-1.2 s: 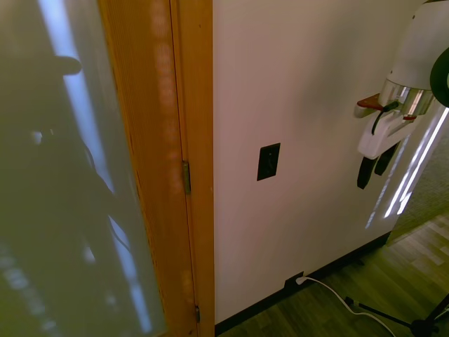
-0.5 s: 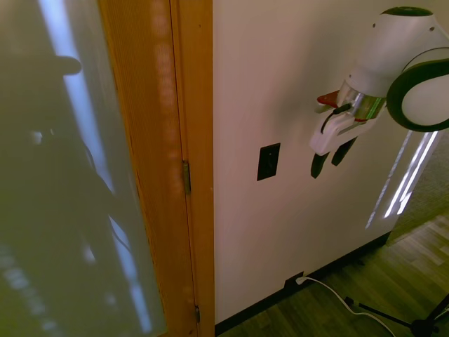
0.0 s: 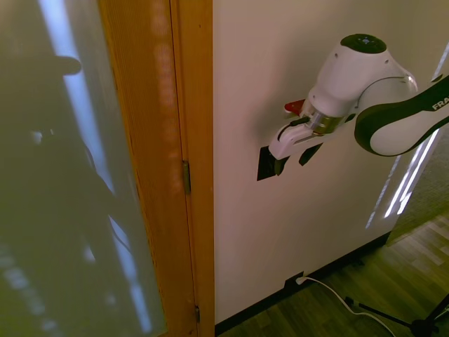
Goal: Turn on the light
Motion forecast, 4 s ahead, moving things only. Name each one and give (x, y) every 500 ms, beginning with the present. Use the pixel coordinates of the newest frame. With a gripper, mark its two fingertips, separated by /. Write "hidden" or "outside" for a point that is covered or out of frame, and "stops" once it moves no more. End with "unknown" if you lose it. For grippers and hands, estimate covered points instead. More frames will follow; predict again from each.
robot gripper: (277, 175)/(302, 165) (264, 173)/(288, 164) (261, 178)/(286, 171) (264, 175)/(280, 170) (267, 172)/(274, 170) (269, 169)/(273, 168) (277, 155)/(280, 155) (284, 138)/(287, 138) (288, 130)/(290, 129)

